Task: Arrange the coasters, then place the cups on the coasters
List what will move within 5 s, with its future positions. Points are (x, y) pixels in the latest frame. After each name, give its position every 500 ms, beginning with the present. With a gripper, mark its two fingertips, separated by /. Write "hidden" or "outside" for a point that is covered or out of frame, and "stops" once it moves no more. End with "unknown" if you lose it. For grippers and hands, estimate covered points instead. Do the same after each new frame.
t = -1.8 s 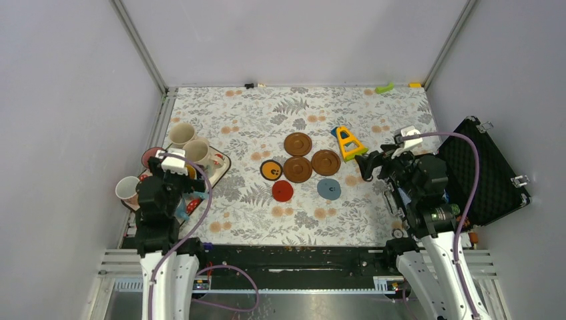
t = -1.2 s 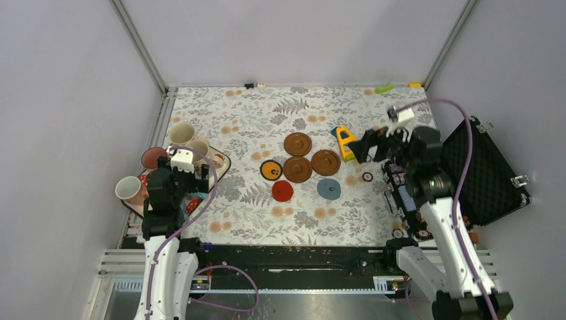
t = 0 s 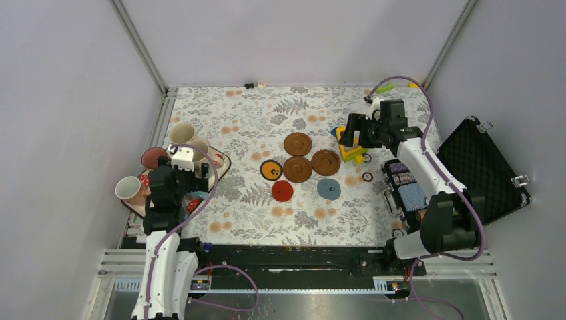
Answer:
brown wooden coaster: (325, 162) (325, 162) (325, 162) (325, 162) (325, 162) (325, 162) (325, 162) (329, 160) (331, 149) (334, 143) (340, 143)
yellow triangular toy with blue and green ends: (349, 144) (349, 144) (349, 144) (349, 144) (349, 144) (349, 144) (349, 144) (350, 144) (354, 142) (359, 141) (365, 139)
robot's right gripper: (340, 141)/(359, 142) (339, 147)/(356, 148) (337, 149)/(356, 147) (322, 158)/(336, 147) (330, 164)/(338, 157) (334, 163)/(337, 161) (325, 162)/(328, 159) (332, 158)/(335, 155) (334, 147)/(335, 147) (342, 141)/(342, 141) (349, 141)/(349, 141)

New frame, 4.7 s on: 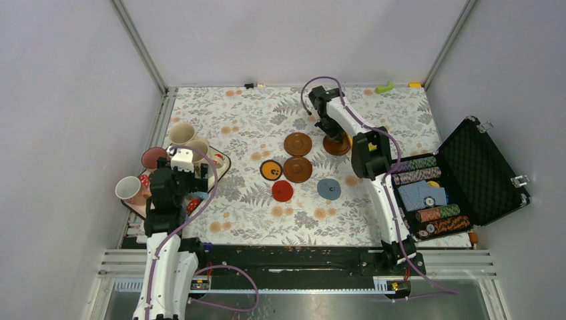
brown wooden coaster: (336, 143) (342, 142) (342, 142) (342, 142) (342, 142) (342, 142) (342, 146) (341, 151) stops
robot's right gripper: (342, 141)/(342, 141) (358, 141)/(358, 141) (348, 134)/(348, 134) (339, 136)/(341, 135) (343, 138)/(344, 137) (345, 140)/(345, 140) (342, 141)/(342, 141) (330, 149)/(344, 136) (328, 161)/(338, 152) (326, 165)/(336, 156) (324, 159)/(338, 151)

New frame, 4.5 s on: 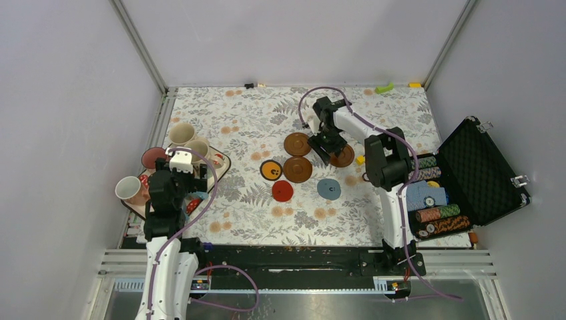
robot's right gripper: (326, 165)/(336, 156) (324, 160)/(338, 151) (323, 154)/(341, 148) (319, 145)/(339, 137) (292, 160)/(309, 149) (297, 163)/(314, 151) (301, 163)/(317, 150) (301, 163)/(317, 150) (302, 162)/(318, 149) (307, 163)/(323, 149) (307, 164)/(323, 150)

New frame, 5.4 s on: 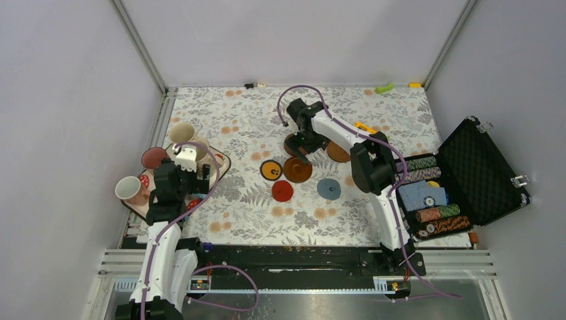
brown wooden coaster: (297, 169) (297, 169) (297, 169) (297, 169) (297, 169) (297, 169) (299, 169) (303, 170) (308, 166) (320, 151) (320, 149)
robot's right gripper: (307, 164)/(323, 150) (307, 164)/(323, 150) (307, 164)/(323, 150) (308, 167)/(322, 153) (308, 167)/(322, 153) (308, 167)/(322, 153) (309, 166)/(323, 152) (315, 162)/(329, 146) (316, 161)/(330, 144) (315, 142)/(327, 123) (303, 137)/(315, 118)

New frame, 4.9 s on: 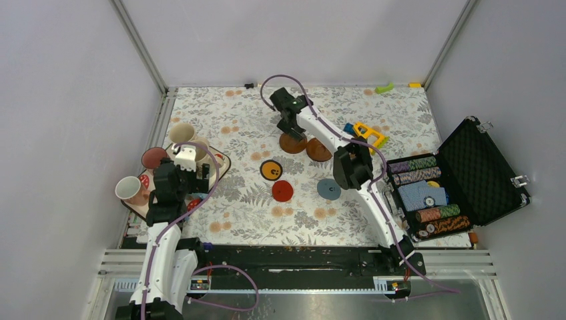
brown wooden coaster: (293, 141) (293, 141) (289, 150) (285, 153) stops
robot's right gripper: (304, 136)/(317, 117) (302, 146)/(315, 128) (282, 152)/(294, 133) (285, 144)/(299, 125) (315, 159)/(328, 140) (325, 149)/(340, 132) stops

